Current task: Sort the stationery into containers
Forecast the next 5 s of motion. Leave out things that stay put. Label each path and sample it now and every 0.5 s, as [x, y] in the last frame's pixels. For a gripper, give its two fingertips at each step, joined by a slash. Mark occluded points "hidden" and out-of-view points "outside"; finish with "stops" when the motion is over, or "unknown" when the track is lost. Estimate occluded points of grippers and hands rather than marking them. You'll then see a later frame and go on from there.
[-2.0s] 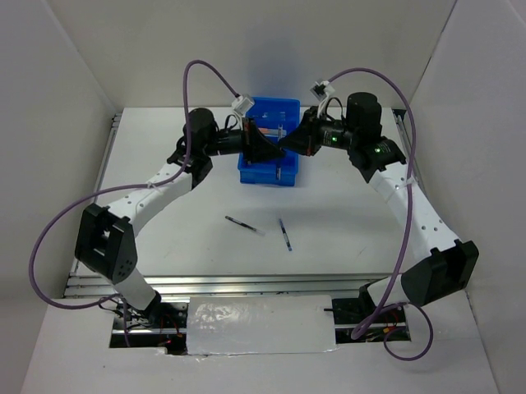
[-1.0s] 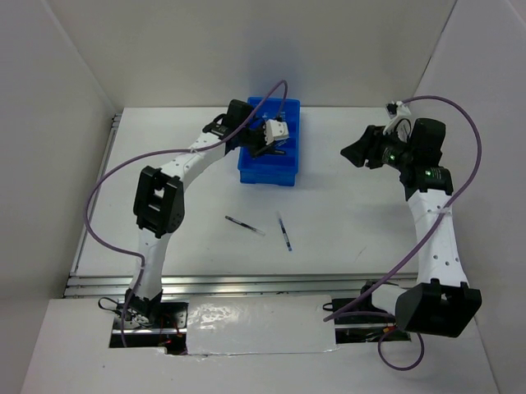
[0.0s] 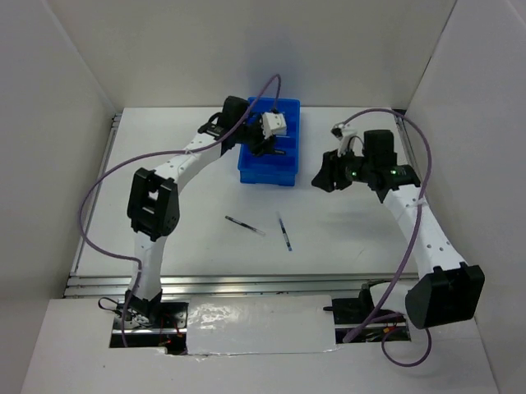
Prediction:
blue pen: [284, 231] [284, 231] [284, 231] [289, 204] [274, 135] [269, 149] [269, 159] hidden [266, 171] stops
robot's left gripper: [270, 137]/[274, 150] [216, 104]/[231, 116] [196, 129]/[212, 139] [192, 130]/[208, 140] [194, 128]/[213, 140] [192, 127]/[213, 141] [203, 148]/[219, 164] [165, 141]/[189, 148] [130, 152]/[159, 151] [124, 164]/[155, 164] [130, 166]/[159, 166]
robot's right gripper: [312, 182]/[321, 177] [279, 222]/[285, 218] [279, 230]/[285, 226] [283, 201]/[284, 200] [270, 135]/[271, 134] [267, 149]/[268, 148] [268, 165]/[269, 158] [247, 176]/[249, 168] [239, 227]/[242, 220] [238, 234]/[241, 227] [244, 225]/[247, 218]

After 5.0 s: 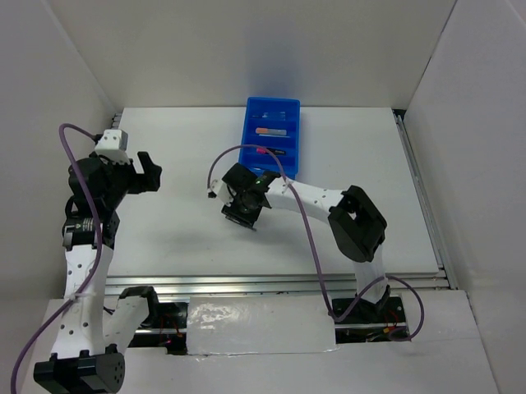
black pen: [245, 226] [245, 226] [244, 223] [239, 199] [215, 174] [203, 175] [198, 179] [206, 164] [232, 139] [265, 131] [266, 151]
robot's left gripper: [130, 166]/[160, 166] [132, 166]/[161, 166] [138, 172]/[165, 172] [167, 206]/[186, 202] [181, 184]/[193, 180] [190, 174]/[198, 174] [192, 169]/[196, 169] [197, 158]/[198, 158] [239, 127]/[240, 129] [273, 128]/[274, 131] [276, 155]/[276, 158]
robot's right gripper: [245, 225]/[248, 218] [251, 231]/[254, 224] [251, 228]/[251, 226] [246, 208]/[247, 207] [218, 181]/[219, 180] [206, 184]/[207, 184] [202, 189]/[203, 188] [216, 169]/[223, 163] [302, 139]/[314, 137] [332, 147]/[346, 146] [338, 146]/[351, 146]

